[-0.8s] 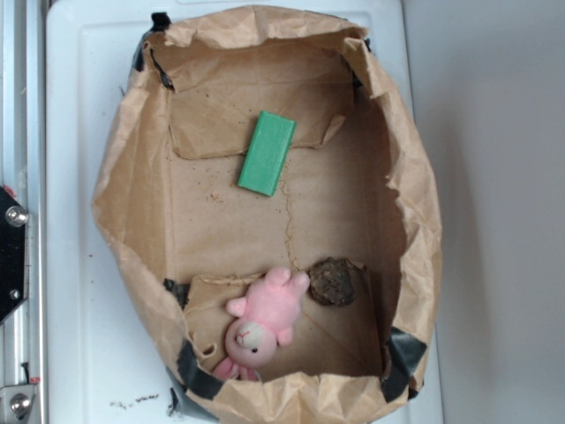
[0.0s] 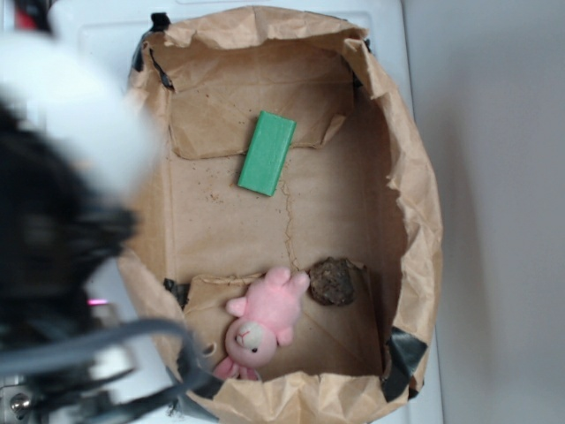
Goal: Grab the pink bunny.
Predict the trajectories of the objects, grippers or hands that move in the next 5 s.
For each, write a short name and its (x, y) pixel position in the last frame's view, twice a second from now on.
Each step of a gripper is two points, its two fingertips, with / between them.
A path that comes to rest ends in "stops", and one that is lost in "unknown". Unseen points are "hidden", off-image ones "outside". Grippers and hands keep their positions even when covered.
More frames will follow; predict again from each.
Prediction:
pink plush bunny: (263, 322) (263, 322) (263, 322) (263, 322) hidden hidden hidden hidden (263, 322) (258, 309) (235, 248)
black robot gripper: (40, 243)/(88, 305) (161, 196)/(218, 255) (228, 197)/(288, 256) (217, 261)/(275, 322) (221, 269)/(281, 327) (226, 273)/(285, 327) (231, 276)/(291, 328) (236, 279)/(297, 329) (244, 290)/(293, 325) (246, 283)/(284, 310) (227, 216)/(267, 253)

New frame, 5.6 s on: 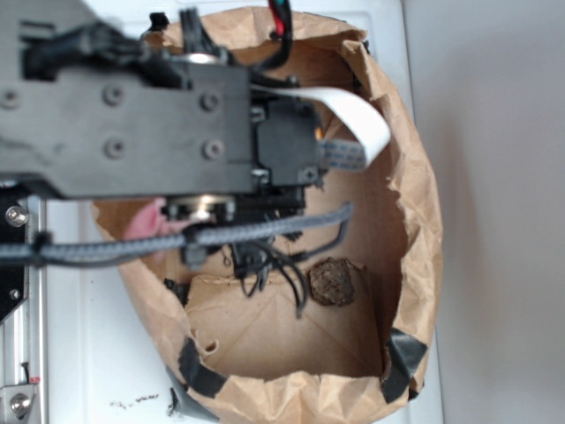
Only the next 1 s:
black robot gripper: (205, 134)/(245, 184) (262, 186)/(302, 240) (296, 216)/(335, 274)

